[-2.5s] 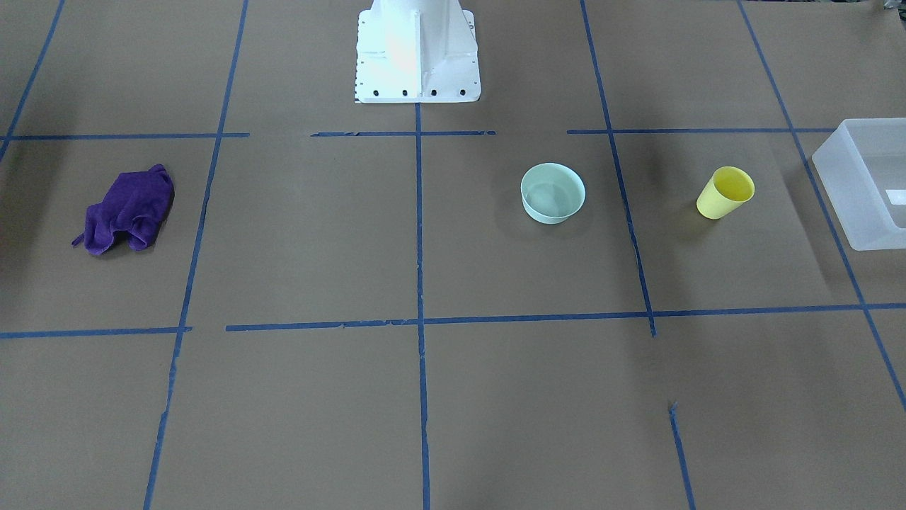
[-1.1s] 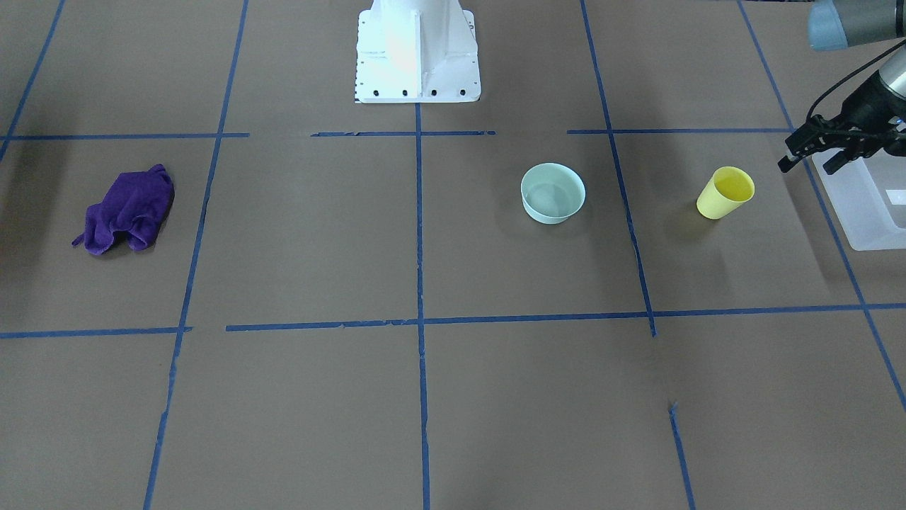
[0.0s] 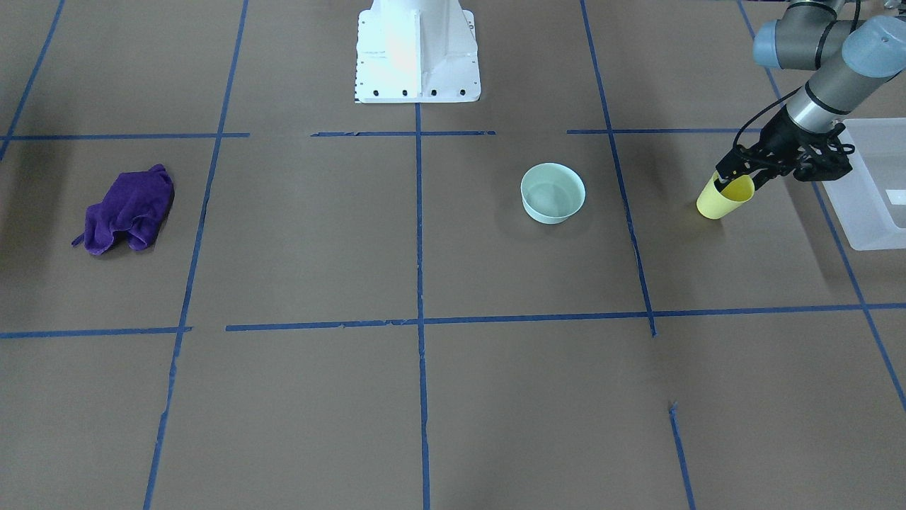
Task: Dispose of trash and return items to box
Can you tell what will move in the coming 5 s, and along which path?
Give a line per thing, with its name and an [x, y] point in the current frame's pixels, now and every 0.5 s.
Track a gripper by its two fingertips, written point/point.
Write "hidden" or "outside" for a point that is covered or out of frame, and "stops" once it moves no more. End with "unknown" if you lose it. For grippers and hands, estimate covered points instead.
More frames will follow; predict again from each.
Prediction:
yellow cup: [725, 194] [721, 188] [718, 183] [730, 175] [743, 170] hidden hidden hidden hidden hidden hidden
purple cloth: [127, 210] [127, 210] [127, 210] [127, 210] [127, 210] [127, 210] [122, 210] [101, 212] [81, 214] [65, 215] hidden
robot's left gripper: [751, 188]/[716, 189] [743, 193]/[721, 195] [731, 190]/[729, 190] [743, 175]/[742, 175] [791, 176]/[789, 176] [903, 180]/[901, 180] outside outside outside outside outside
robot's right gripper: outside outside outside outside [11, 211]/outside [104, 207]/[60, 204] [160, 199]/[117, 195] [153, 196]/[121, 192] [117, 194]/[113, 193] [51, 197]/[46, 197] outside

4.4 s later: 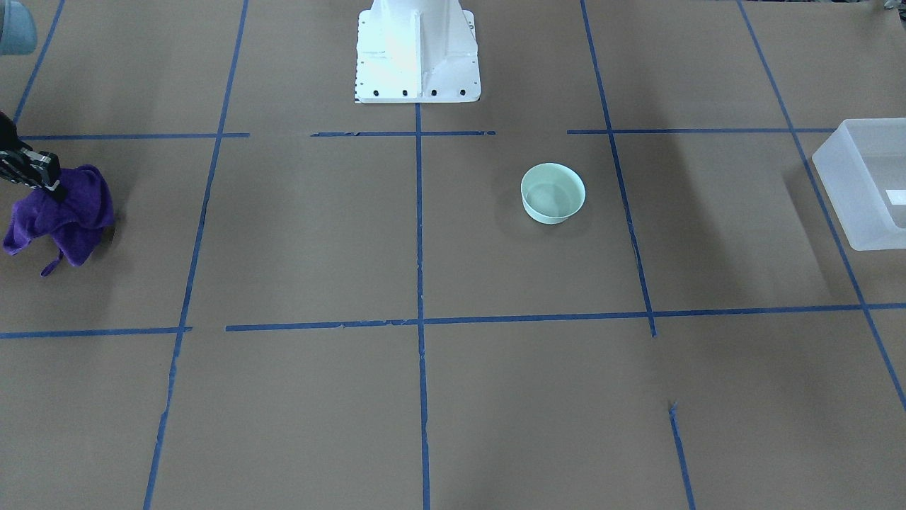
robot's left gripper: outside outside outside outside/[897, 186] outside/[891, 184] [901, 196]/[846, 187] [801, 194]/[756, 185] [722, 195]/[680, 188] [671, 193]/[631, 188] [642, 196]/[600, 194] [600, 195]/[558, 197]
robot's right gripper: [72, 197]/[68, 196] outside outside outside outside outside outside outside outside outside outside

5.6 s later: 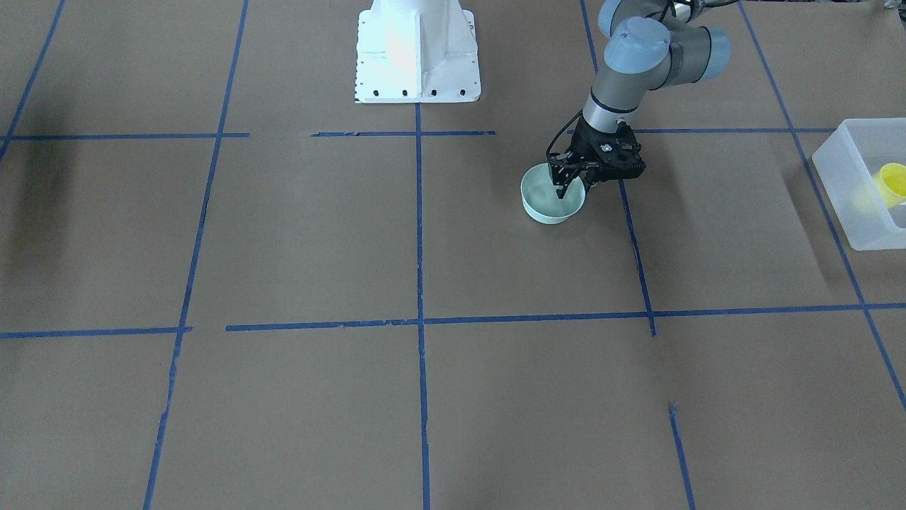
pale green bowl: [552, 193] [592, 196] [632, 199] [699, 203] [840, 211] hidden hidden hidden hidden hidden hidden
robot's left gripper: [584, 193]/[558, 195] [571, 187]/[569, 187] [610, 184]/[609, 184] [721, 203]/[719, 203] [864, 215]/[862, 215] outside outside outside outside outside outside

